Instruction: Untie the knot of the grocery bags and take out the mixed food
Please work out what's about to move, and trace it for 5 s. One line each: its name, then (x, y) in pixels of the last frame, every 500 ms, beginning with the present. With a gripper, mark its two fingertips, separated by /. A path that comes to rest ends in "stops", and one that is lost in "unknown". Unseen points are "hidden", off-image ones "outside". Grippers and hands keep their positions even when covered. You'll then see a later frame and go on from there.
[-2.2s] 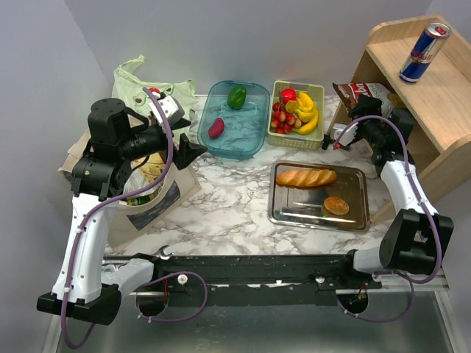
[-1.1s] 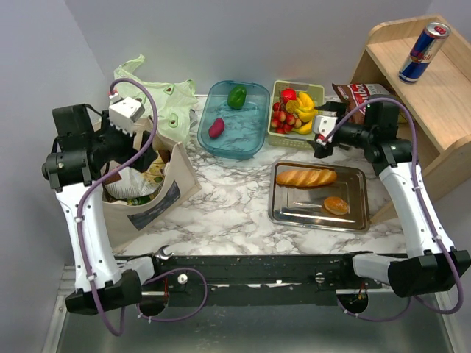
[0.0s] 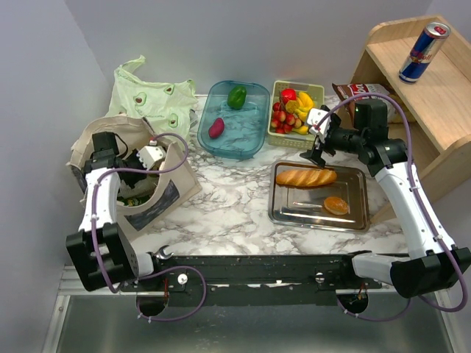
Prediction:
beige canvas tote bag: (134, 181) (135, 182) (134, 185) (129, 189) stops
brown and yellow chip bag: (141, 175) (144, 151) (171, 127) (215, 140) (236, 145) (270, 143) (310, 140) (350, 137) (368, 140) (379, 144) (384, 145)
robot's left gripper: (144, 174)/(145, 175) (128, 155)/(130, 157) (159, 130)/(162, 133) (206, 143)/(207, 148) (222, 146)/(223, 151) (232, 144)/(232, 150) (229, 118)/(236, 153) (223, 119)/(232, 152) (226, 120)/(235, 150) (224, 121)/(233, 154) (225, 124)/(233, 156)
robot's right gripper: (300, 154)/(309, 126) (294, 150)/(304, 123) (268, 133)/(276, 101) (248, 140)/(250, 101) (240, 159)/(244, 120) (240, 147)/(245, 118) (267, 120)/(268, 118) (345, 119)/(348, 116) (366, 134)/(370, 130) (361, 125)/(365, 122) (362, 130)/(365, 127)

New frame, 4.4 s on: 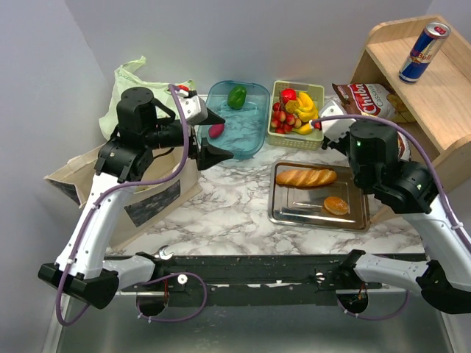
brown and yellow chip bag: (378, 144) (383, 145) (388, 145) (396, 145) (397, 144) (398, 146) (398, 149) (397, 152) stops
robot's left gripper: (225, 121)/(233, 153) (225, 123)/(233, 155) (224, 125)/(232, 158) (223, 130)/(231, 162) (223, 130)/(230, 163) (221, 133)/(229, 165) (217, 137)/(226, 168) (216, 138)/(225, 169) (161, 125)/(173, 132) (157, 197)/(163, 205) (162, 214)/(168, 230)
robot's right gripper: (360, 129)/(364, 125) (362, 131)/(366, 127) (366, 130)/(369, 127) (378, 137)/(381, 134) (382, 137)/(384, 134) (368, 153)/(384, 128) (351, 170)/(362, 142) (342, 165)/(352, 140) (308, 136)/(321, 115) (222, 137)/(234, 116) (170, 173)/(181, 150)

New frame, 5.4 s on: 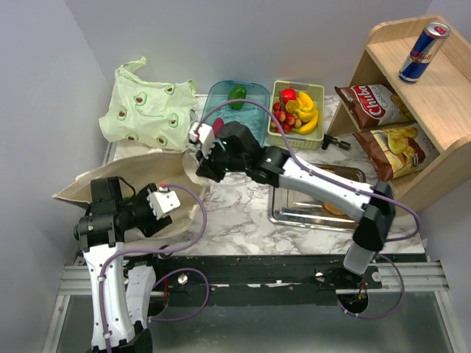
beige canvas tote bag: (137, 197) (147, 207) (150, 204) (156, 198) (162, 191) (160, 191) (158, 191) (157, 190) stops
green glass bottle: hidden hidden hidden hidden (149, 190) (159, 187) (168, 181) (170, 177) (173, 173) stops
robot's left gripper: (159, 201)/(168, 220) (155, 213)/(158, 233) (146, 203)/(156, 228) (149, 207)/(153, 230) (144, 206)/(147, 222) (162, 196)/(165, 215) (173, 179)/(180, 197) (177, 173)/(186, 190) (177, 169)/(188, 186) (176, 168)/(187, 183) (179, 165)/(190, 181)
robot's right gripper: (197, 172)/(197, 172) (206, 185)/(206, 185) (216, 177)/(216, 176) (226, 174)/(226, 174) (218, 172)/(219, 172) (219, 171)/(219, 171) (217, 173)/(219, 172) (198, 160)/(207, 146) (183, 166)/(191, 156) (181, 155)/(188, 150) (181, 157)/(194, 149)

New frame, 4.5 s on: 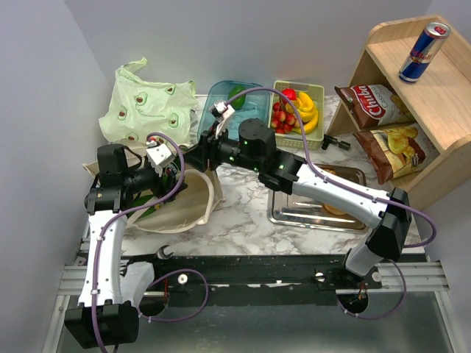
green glass bottle: (174, 171) (173, 172) (173, 172) (174, 173) (186, 181) (187, 171) (188, 176) (191, 180) (201, 160) (200, 155) (197, 136)
robot's left gripper: (176, 168)/(187, 183) (179, 165)/(190, 181) (180, 166)/(191, 183) (181, 169)/(192, 184) (174, 162)/(192, 183) (167, 144)/(188, 166) (141, 120)/(161, 130) (158, 162)/(163, 166) (180, 192)/(182, 197) (148, 152)/(166, 164) (144, 148)/(164, 154)
robot's right gripper: (181, 155)/(188, 150) (181, 157)/(194, 149) (172, 155)/(183, 148) (172, 153)/(178, 149) (178, 155)/(184, 150) (178, 145)/(184, 139) (176, 151)/(180, 145) (180, 152)/(183, 145) (189, 136)/(195, 131) (189, 131)/(194, 126) (183, 111)/(189, 105)

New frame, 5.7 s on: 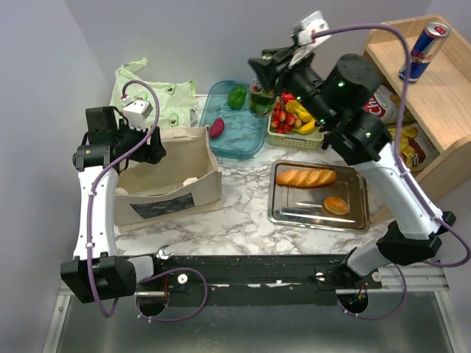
green glass bottle: (263, 94) (339, 77) (400, 74) (442, 73) (443, 65) hidden hidden (456, 64) stops
robot's left gripper: (146, 147)/(165, 152) (149, 141)/(166, 146) (151, 141)/(168, 145) (154, 138)/(170, 142) (154, 136)/(171, 139) (155, 131)/(172, 134) (156, 131)/(172, 135) (156, 131)/(172, 135) (165, 150)/(179, 159) (165, 158)/(179, 169) (154, 160)/(170, 168)
robot's right gripper: (253, 56)/(264, 49) (341, 24)/(355, 21) (422, 11)/(439, 11) outside outside outside outside outside (398, 7)/outside (256, 91)/(270, 72) (188, 157)/(190, 129)

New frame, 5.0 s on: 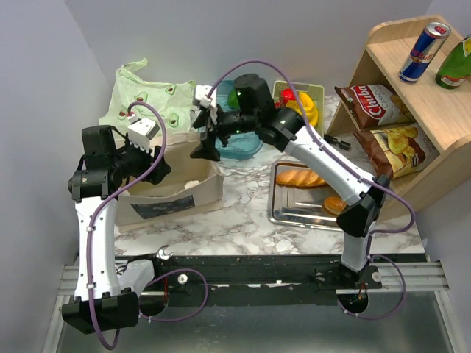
beige canvas tote bag: (162, 182) (162, 183) (158, 183) (156, 184) (156, 182) (159, 188) (160, 201) (157, 198) (155, 189) (154, 185) (153, 186)
green glass bottle: hidden (151, 204) (152, 205) (153, 206) (153, 207) (154, 209) (158, 210) hidden (153, 197) (158, 192) (167, 182)
robot's left gripper: (155, 159)/(170, 168) (154, 173)/(166, 180) (151, 189)/(166, 203) (139, 209)/(150, 221) (154, 194)/(154, 195) (167, 189)/(172, 197) (148, 201)/(155, 216) (144, 201)/(148, 223) (146, 197)/(149, 215) (160, 201)/(163, 220) (160, 183)/(169, 201)
robot's right gripper: (190, 156)/(192, 128) (182, 149)/(186, 121) (185, 146)/(185, 144) (187, 145)/(187, 143) (187, 140)/(188, 138) (189, 138)/(190, 137) (193, 151)/(193, 149) (189, 156)/(189, 154) (183, 152)/(184, 150) (182, 139)/(183, 138) (178, 143)/(184, 130)

